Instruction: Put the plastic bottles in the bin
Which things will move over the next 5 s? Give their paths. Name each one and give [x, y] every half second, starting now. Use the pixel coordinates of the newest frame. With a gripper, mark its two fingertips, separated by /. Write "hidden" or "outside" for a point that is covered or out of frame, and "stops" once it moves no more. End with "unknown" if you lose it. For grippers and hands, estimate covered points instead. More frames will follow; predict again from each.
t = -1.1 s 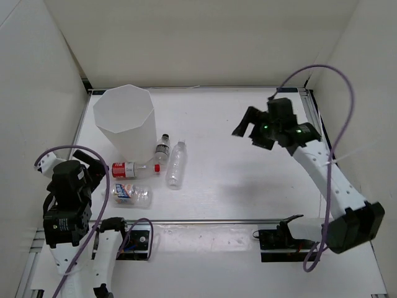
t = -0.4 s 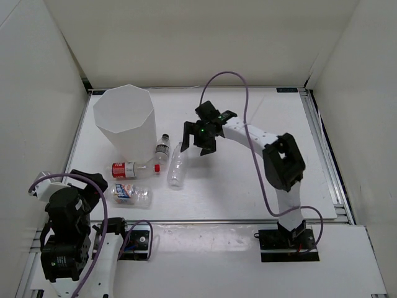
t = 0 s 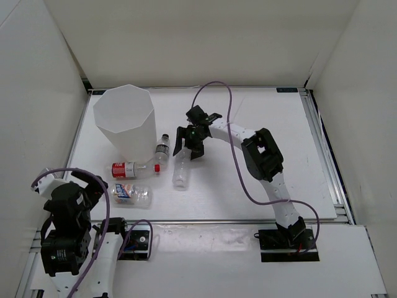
clear unlabelled bottle: [182, 166] [187, 121] [147, 93] [131, 129] [127, 133] [127, 135] [129, 136] hidden [124, 140] [122, 138] [120, 134]
bottle with blue and orange label: [129, 195] [129, 195] [129, 195] [129, 195] [129, 195] [119, 181] [90, 123] [124, 116] [137, 125] hidden hidden
small bottle with black cap: [162, 151] [162, 151] [162, 151] [162, 151] [162, 151] [162, 151] [162, 151] [162, 151] [162, 151] [162, 152] [186, 146]
robot's left gripper: [80, 196]/[97, 177] [91, 194]/[107, 175] [106, 196]/[121, 177] [107, 196]/[123, 178] [118, 204]/[128, 184] [126, 202]/[131, 188] [78, 130]/[86, 115] [98, 108]/[116, 92] [72, 162]/[86, 141] [91, 195]/[102, 173] [107, 201]/[109, 180]
robot's right gripper: [174, 156]/[189, 160] [184, 126]/[195, 131] [143, 69]/[152, 68] [132, 83]/[152, 76] [160, 80]/[182, 69] [165, 111]/[185, 100] [181, 114]/[202, 111] [184, 120]/[202, 126] [172, 144]/[187, 153] [155, 143]/[167, 153] [181, 145]/[189, 152]

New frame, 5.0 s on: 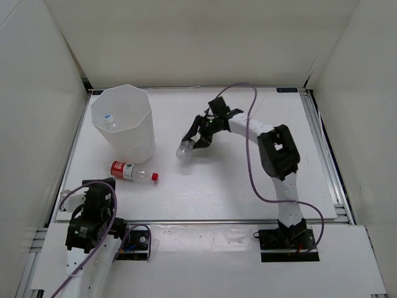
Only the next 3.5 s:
clear unlabelled bottle: [120, 133] [120, 133] [121, 132] [125, 129] stops
small bottle with black cap: [188, 146] [155, 71] [126, 114] hidden hidden hidden hidden hidden
bottle with red label and cap: [131, 172] [131, 173] [131, 170] [131, 169] [131, 170] [130, 169] [125, 156] [107, 115]
robot's left gripper: [108, 200]/[110, 179] [114, 200]/[115, 179] [113, 198]/[116, 177] [126, 188]/[127, 169] [126, 182]/[127, 163] [127, 176]/[129, 165] [132, 174]/[133, 164] [87, 100]/[96, 89]
robot's right gripper: [182, 140]/[190, 148] [146, 59]/[154, 61] [127, 101]/[146, 89] [174, 69]/[201, 55] [191, 103]/[215, 87] [203, 108]/[226, 94] [208, 107]/[232, 95] [205, 107]/[229, 97]

